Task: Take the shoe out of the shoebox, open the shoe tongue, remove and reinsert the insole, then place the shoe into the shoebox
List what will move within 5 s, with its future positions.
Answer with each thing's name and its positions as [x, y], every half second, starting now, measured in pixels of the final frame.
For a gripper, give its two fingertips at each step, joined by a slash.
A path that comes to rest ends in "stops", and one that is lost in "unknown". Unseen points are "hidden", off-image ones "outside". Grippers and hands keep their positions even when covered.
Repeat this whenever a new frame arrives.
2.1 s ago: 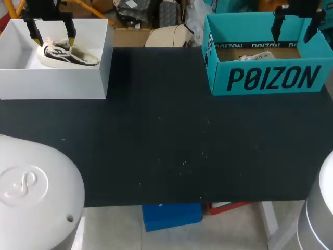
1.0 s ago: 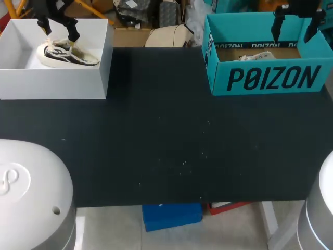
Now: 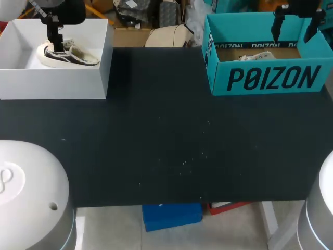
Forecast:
black and white canvas shoe: [68, 54] [68, 54] [68, 54] [68, 54] [68, 54] [68, 54] [68, 54] [68, 54] [67, 51] [68, 44] [76, 38]
white shoebox: [53, 59] [53, 59] [53, 59] [53, 59] [53, 59] [53, 59] [53, 59] [53, 59] [53, 59] [55, 60] [61, 60]
robot's left gripper: [61, 27]/[62, 50] [65, 27]/[60, 49] [58, 31]/[53, 49] [54, 38]/[48, 54] [57, 47]/[49, 63] [62, 51]/[55, 61] [65, 56]/[61, 63] [70, 61]/[67, 67] [69, 61]/[69, 61] [69, 51]/[69, 51] [81, 44]/[81, 45]

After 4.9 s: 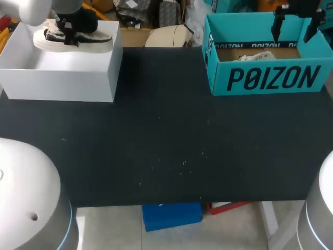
black and white canvas shoe: [73, 38] [89, 37] [117, 54] [138, 83] [151, 115] [155, 131] [156, 134] stops
robot's left gripper: [76, 45]/[76, 45] [96, 45]/[96, 46] [127, 61]/[128, 62] [145, 91]/[145, 92] [157, 123]/[157, 124] [161, 139]/[161, 140] [168, 134]/[168, 145] [163, 107]/[164, 133] [131, 104]/[129, 130] [98, 114]/[96, 140] [88, 115]/[85, 140]

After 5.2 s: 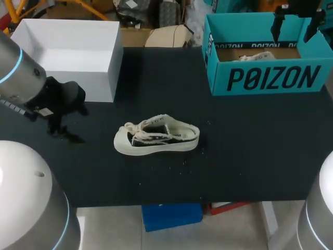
robot's right gripper: [276, 42]/[302, 42] [252, 65]/[275, 54] [251, 74]/[265, 54] [247, 92]/[250, 67] [255, 93]/[245, 68] [258, 95]/[247, 71] [233, 111]/[229, 86] [212, 129]/[209, 105] [204, 137]/[202, 113] [196, 138]/[195, 117] [192, 142]/[192, 121]

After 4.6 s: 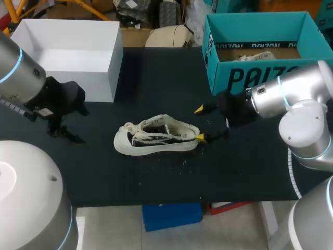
robot's left gripper: [87, 115]/[84, 141] [87, 115]/[84, 141] [87, 115]/[84, 141] [87, 115]/[84, 141] [87, 115]/[84, 141] [88, 115]/[88, 141] [115, 109]/[122, 131] [114, 105]/[123, 126] [109, 108]/[128, 121] [110, 113]/[136, 116] [123, 118]/[151, 115]
robot's right gripper: [195, 138]/[194, 117] [191, 142]/[191, 121] [188, 145]/[188, 125] [186, 148]/[187, 128] [185, 148]/[186, 130] stops

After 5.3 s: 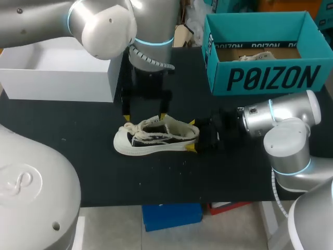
robot's left gripper: [129, 120]/[157, 118] [131, 117]/[159, 117] [137, 114]/[164, 119] [144, 121]/[170, 128] [149, 126]/[172, 135] [152, 129]/[165, 135] [157, 130]/[158, 131] [153, 122]/[153, 122] [139, 123]/[140, 123] [125, 130]/[126, 130] [113, 128]/[126, 130]

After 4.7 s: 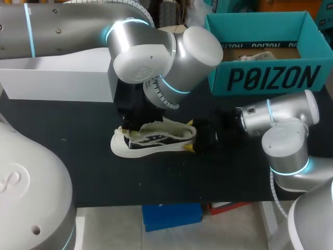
robot's left gripper: [123, 131]/[125, 132] [105, 127]/[125, 129] [93, 129]/[119, 131] [85, 137]/[111, 138] [83, 138]/[109, 139] [102, 122]/[125, 128] [141, 104]/[144, 105] [150, 105]/[150, 105] [149, 109]/[149, 109] [149, 114]/[149, 114] [154, 114]/[154, 114]

